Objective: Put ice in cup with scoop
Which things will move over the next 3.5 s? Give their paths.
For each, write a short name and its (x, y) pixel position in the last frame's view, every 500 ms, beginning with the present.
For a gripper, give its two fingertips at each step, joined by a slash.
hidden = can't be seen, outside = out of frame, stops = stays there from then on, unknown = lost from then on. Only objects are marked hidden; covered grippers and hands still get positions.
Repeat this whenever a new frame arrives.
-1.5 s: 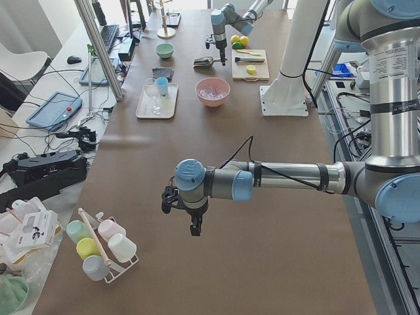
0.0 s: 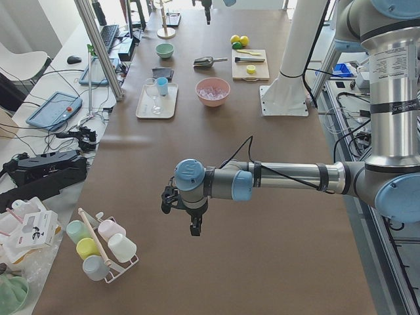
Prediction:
robot's right gripper: (210, 25)/(208, 18) (210, 6)/outside (215, 0)/outside (215, 4)/outside stops

